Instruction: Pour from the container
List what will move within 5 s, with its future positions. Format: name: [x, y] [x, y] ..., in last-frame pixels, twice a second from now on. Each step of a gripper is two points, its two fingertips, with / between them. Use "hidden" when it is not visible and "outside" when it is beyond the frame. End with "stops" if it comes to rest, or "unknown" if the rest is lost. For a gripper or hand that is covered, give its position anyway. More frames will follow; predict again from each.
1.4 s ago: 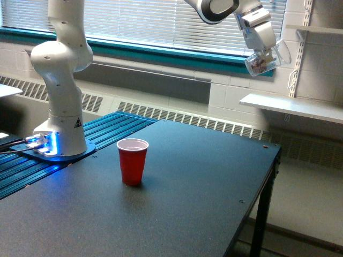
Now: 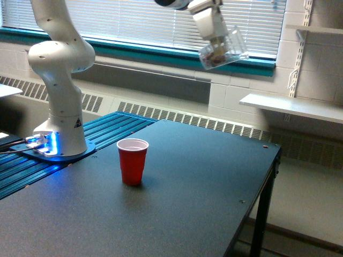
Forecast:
clear plastic cup: [224, 50] [200, 51] [179, 63] [164, 72] [151, 81] [143, 83] [135, 85] [130, 88] [126, 93] [122, 102] [121, 110]
small reddish candies: [216, 58] [192, 60] [171, 71] [156, 78] [147, 84] [141, 85] [134, 87] [128, 89] [124, 95] [120, 106] [123, 124]
gripper: [222, 56]/[223, 55] [197, 56]/[198, 56] [176, 69]/[178, 68] [160, 77]/[162, 77] [146, 86]/[148, 86] [141, 85]/[143, 84] [131, 89]/[133, 89] [125, 91]/[128, 90] [120, 96]/[123, 95] [117, 104]/[119, 104] [115, 112]/[117, 112]

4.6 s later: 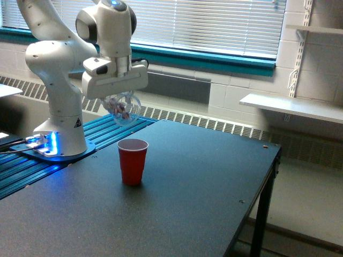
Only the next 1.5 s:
small reddish candies: [120, 109] [124, 127] hidden hidden

